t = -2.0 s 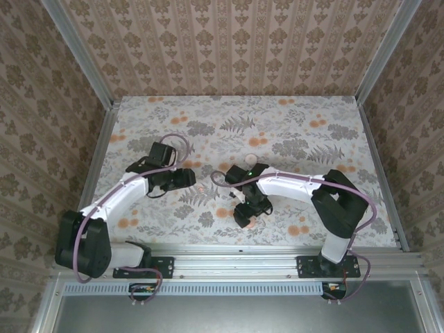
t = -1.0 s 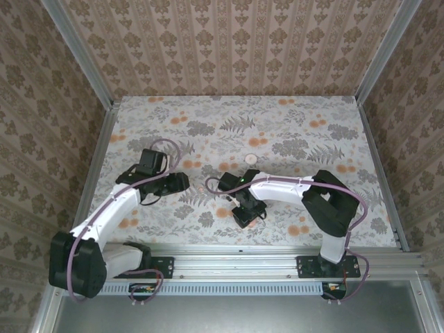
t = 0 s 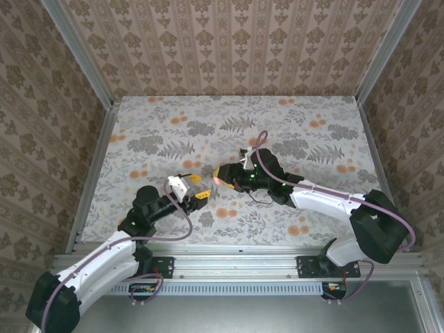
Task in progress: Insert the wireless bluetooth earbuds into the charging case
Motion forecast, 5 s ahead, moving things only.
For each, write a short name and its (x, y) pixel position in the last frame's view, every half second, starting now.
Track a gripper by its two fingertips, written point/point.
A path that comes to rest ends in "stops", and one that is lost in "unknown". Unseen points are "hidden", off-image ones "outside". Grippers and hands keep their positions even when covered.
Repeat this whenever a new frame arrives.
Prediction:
pink charging case: (218, 180) (211, 180) (208, 180) (208, 179) (214, 179) (220, 183) (223, 190) (226, 197) (226, 197) (227, 195) (227, 193)
robot's left gripper: (202, 179)/(210, 191) (203, 174)/(211, 186) (206, 174)/(213, 183) (209, 175)/(214, 181) (211, 176)/(214, 180) (222, 186)/(224, 190) (225, 195)/(225, 200) (225, 198)/(225, 203) (226, 200)/(226, 204) (225, 188)/(226, 204) (226, 189)/(227, 201)
robot's right gripper: (215, 175)/(221, 180) (210, 175)/(214, 179) (207, 175)/(212, 179) (207, 176)/(212, 180) (222, 172)/(231, 175) (240, 189)/(250, 173) (239, 200)/(238, 183) (233, 206)/(229, 194) (230, 202)/(228, 198) (233, 195)/(232, 191) (232, 195)/(231, 191)

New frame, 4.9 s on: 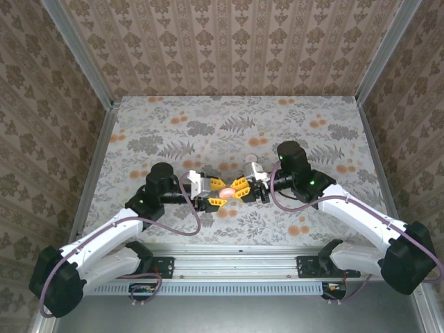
pink charging case: (227, 193) (228, 192) (228, 191) (227, 191) (227, 189) (226, 186) (226, 185) (214, 172) (185, 155) (162, 153) (153, 159)
robot's left gripper: (226, 188)/(227, 201) (228, 189)/(228, 199) (228, 192)/(228, 196) (227, 193)/(228, 197) (227, 191)/(227, 196) (227, 190)/(227, 194) (226, 190)/(227, 195) (214, 175)/(216, 179) (181, 156)/(184, 158) (164, 158)/(167, 158) (157, 163)/(160, 163)
robot's right gripper: (232, 195)/(231, 191) (232, 194)/(231, 190) (232, 199)/(230, 186) (229, 197)/(228, 182) (228, 193)/(228, 179) (229, 183)/(231, 169) (231, 179)/(233, 165) (233, 171)/(238, 160) (223, 171)/(232, 167) (208, 177)/(218, 177) (195, 180)/(205, 181)

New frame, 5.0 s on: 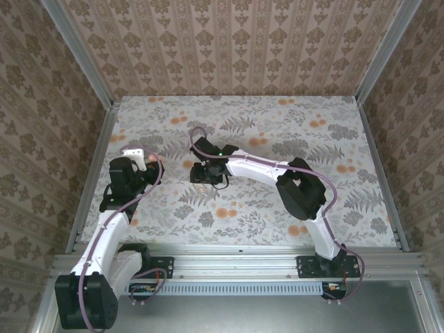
pink earbud: (202, 189) (202, 189) (202, 191) (203, 199) (205, 204) (205, 204) hidden hidden hidden hidden hidden
robot's right gripper: (195, 180)/(205, 181) (189, 181)/(198, 182) (189, 187)/(196, 188) (191, 198)/(197, 197) (193, 195)/(203, 194) (196, 190)/(206, 198) (202, 200)/(208, 209) (206, 197)/(211, 206) (204, 197)/(208, 206) (205, 201)/(207, 207) (206, 202)/(207, 205)

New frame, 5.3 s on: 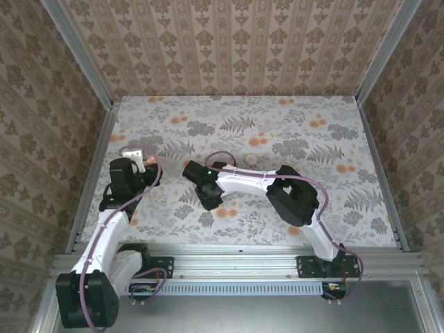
pink charging case: (151, 160) (168, 166) (200, 178) (215, 183) (218, 182) (219, 180) (219, 178) (219, 176) (218, 174) (217, 175) (216, 177)
robot's left gripper: (155, 166)/(158, 166) (169, 169)/(172, 169) (200, 183)/(202, 184) (215, 188)/(217, 190) (217, 187)/(219, 190) (219, 184)/(220, 187) (218, 182)/(220, 185) (218, 181)/(219, 184) (218, 180)/(219, 183) (216, 178)/(218, 181) (216, 181)/(217, 185)
robot's right gripper: (206, 201)/(208, 204) (219, 192)/(221, 195) (243, 174)/(246, 176) (245, 164)/(248, 165) (232, 168)/(235, 168) (226, 171)/(229, 171) (222, 174)/(226, 173) (221, 176)/(225, 176) (218, 178)/(226, 176) (223, 170)/(232, 168) (222, 181)/(229, 181)

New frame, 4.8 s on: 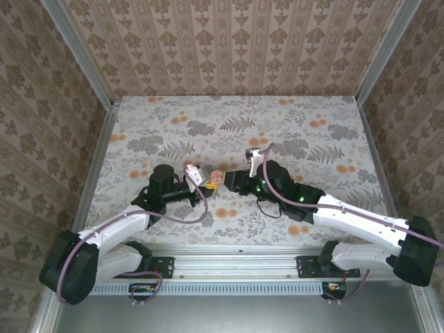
robot's right gripper: (225, 174)/(233, 174) (222, 184)/(228, 186) (220, 185)/(225, 186) (217, 182)/(222, 183) (216, 181)/(221, 183) (215, 178)/(221, 180) (220, 178)/(225, 180) (217, 182)/(223, 183) (214, 180)/(219, 181) stops

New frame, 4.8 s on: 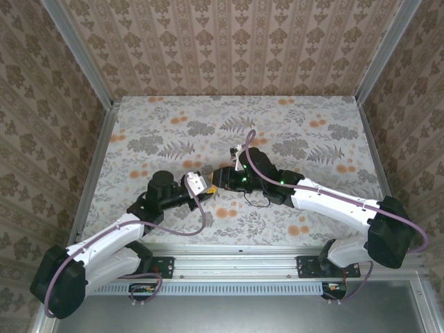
robot's right gripper: (212, 179)/(217, 180) (216, 179)/(221, 180) (239, 177)/(245, 178) (268, 183)/(274, 186) (298, 186)/(305, 190) (302, 193)/(310, 197) (301, 195)/(308, 198) (300, 196)/(305, 198) (292, 196)/(296, 198) (290, 200)/(295, 202) (297, 193)/(304, 195)

